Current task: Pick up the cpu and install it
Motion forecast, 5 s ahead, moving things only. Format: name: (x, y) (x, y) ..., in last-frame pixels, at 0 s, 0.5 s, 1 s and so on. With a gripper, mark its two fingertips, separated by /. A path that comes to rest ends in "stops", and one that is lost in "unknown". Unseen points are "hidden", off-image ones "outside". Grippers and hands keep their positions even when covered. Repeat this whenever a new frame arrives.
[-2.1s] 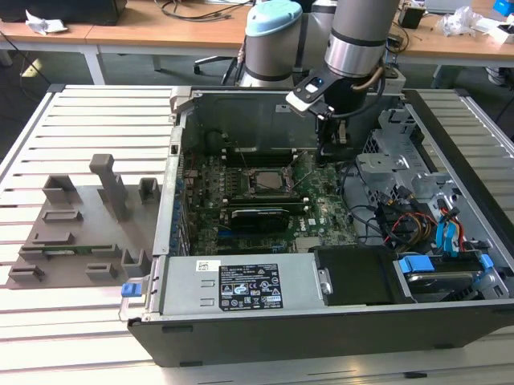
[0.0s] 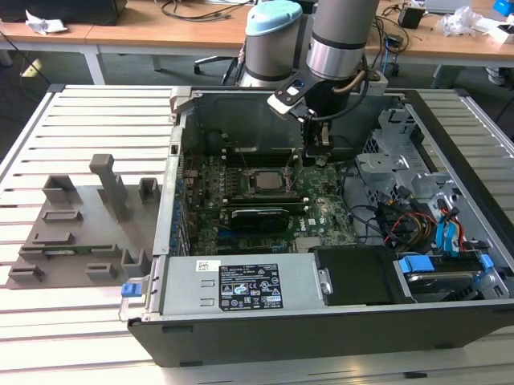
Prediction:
metal CPU socket load plate: (291, 169) (289, 169) (286, 170) (278, 175) (271, 180) stops
gripper: (303, 172)/(303, 172) (301, 172)/(301, 172) (299, 173)/(299, 172) (295, 173)/(295, 173) (290, 174)/(290, 174) (286, 176)/(286, 176) (280, 178)/(280, 178) (275, 180)/(275, 180) (267, 184)/(267, 183) (258, 188)/(258, 187) (256, 188)/(256, 188)

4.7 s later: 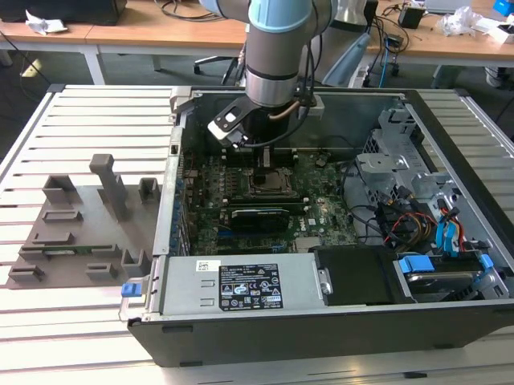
gripper: (257, 188)/(257, 188) (256, 188)/(256, 188) (263, 188)/(263, 188) (268, 187)/(268, 187) (270, 182)/(270, 181) (271, 178)/(271, 178) (271, 177)/(271, 176) (272, 174)/(272, 174) (272, 172)/(272, 172) stops

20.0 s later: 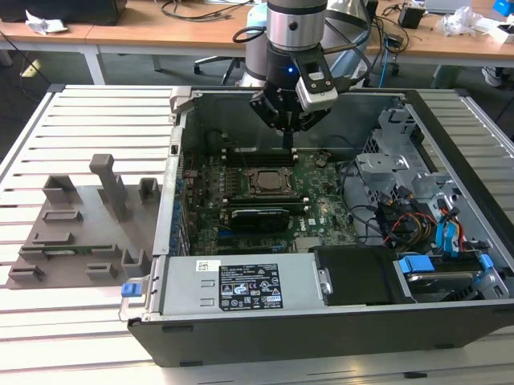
gripper: (285, 157)/(284, 157) (285, 156)/(284, 156) (285, 156)/(285, 156) (285, 156)/(285, 156) (281, 156)/(280, 156) (272, 156)/(271, 156) (264, 157)/(264, 157) (262, 157)/(261, 157) (260, 157)/(259, 157) stops

